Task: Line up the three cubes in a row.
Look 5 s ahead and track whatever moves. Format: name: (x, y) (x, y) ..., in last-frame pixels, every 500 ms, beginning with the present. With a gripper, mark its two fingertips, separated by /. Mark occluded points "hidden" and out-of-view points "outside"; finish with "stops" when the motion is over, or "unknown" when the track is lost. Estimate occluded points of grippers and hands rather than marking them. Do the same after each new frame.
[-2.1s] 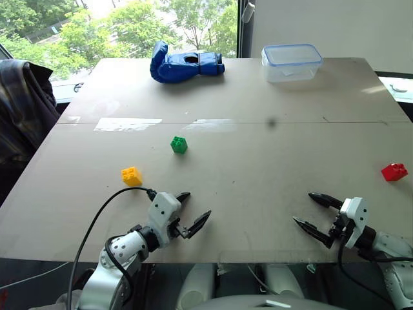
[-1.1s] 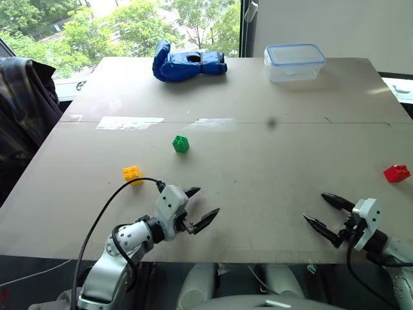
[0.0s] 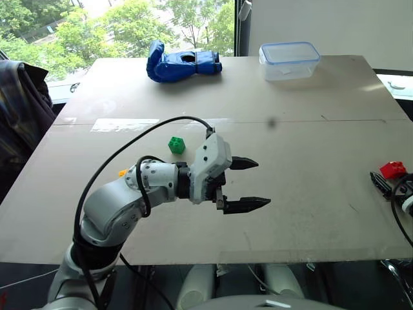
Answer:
red toy block: (393, 170) (389, 170) (356, 171) (312, 171) (303, 172) (299, 173) (302, 174) (301, 174) (301, 174) stops
left gripper: (259, 165)/(271, 200) (257, 156)/(270, 191) (251, 159)/(264, 193) (244, 164)/(256, 197) (242, 165)/(254, 197) (241, 166)/(253, 198) (240, 166)/(252, 198) (240, 166)/(252, 198) (238, 167)/(251, 198) (219, 164)/(236, 188) (167, 145)/(195, 148)
right gripper: (401, 170)/(370, 172) (397, 170)/(373, 171) (363, 171)/(344, 172) (320, 172)/(302, 173) (313, 172)/(293, 173) (313, 171)/(288, 174) (315, 172)/(291, 176) (313, 172)/(289, 177) (315, 175)/(289, 182) (318, 182)/(295, 196) (290, 152)/(275, 179)

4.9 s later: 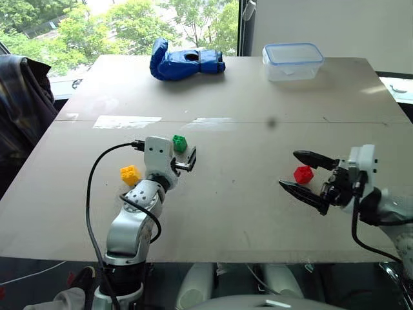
green toy block: (179, 143) (181, 142) (181, 142) (180, 144) (228, 156) (261, 176) (267, 176) stops
left gripper: (167, 143)/(196, 147) (166, 150)/(192, 154) (171, 148)/(190, 150) (174, 147)/(188, 148) (223, 154)/(236, 161) (259, 171)/(265, 185) (264, 171)/(272, 184) (264, 171)/(272, 184) (263, 172)/(270, 185) (266, 167)/(271, 192) (264, 162)/(272, 187)
right gripper: (293, 153)/(279, 181) (277, 149)/(261, 173) (277, 150)/(261, 174) (279, 152)/(263, 178) (303, 161)/(288, 184) (332, 172)/(315, 196) (332, 178)/(316, 203) stops

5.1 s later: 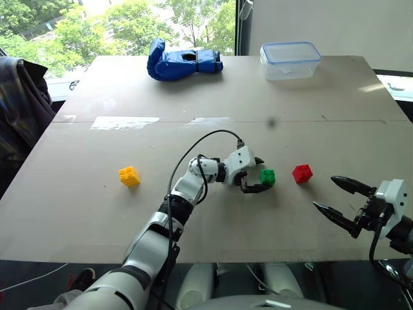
yellow toy block: (130, 176) (130, 176) (129, 176) (128, 177) hidden (133, 174) (133, 174) (132, 174) (152, 167) (208, 165) (235, 172)
left gripper: (264, 161)/(272, 186) (265, 161)/(273, 185) (243, 149)/(257, 173) (201, 136)/(224, 156) (133, 151)/(167, 153) (120, 178)/(152, 174) (122, 178)/(149, 175) (124, 176)/(145, 173) (146, 168)/(161, 169) (204, 162)/(215, 171) (232, 166)/(238, 180)
right gripper: (330, 178)/(313, 201) (328, 180)/(310, 203) (319, 170)/(303, 195) (305, 157)/(291, 185) (282, 150)/(274, 181) (279, 150)/(272, 181) (278, 151)/(272, 184) (276, 153)/(272, 187) (278, 152)/(273, 186) (290, 157)/(282, 188) (301, 165)/(290, 195)

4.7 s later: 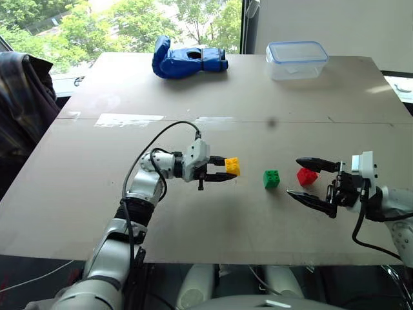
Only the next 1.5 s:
yellow toy block: (232, 167) (236, 175) (239, 179) (239, 180)
left gripper: (230, 161)/(237, 175) (234, 169)/(240, 183) (236, 171)/(240, 188) (236, 169)/(238, 193)
right gripper: (296, 160)/(286, 191) (304, 168)/(293, 198) (308, 169)/(295, 200) (308, 167)/(295, 197)

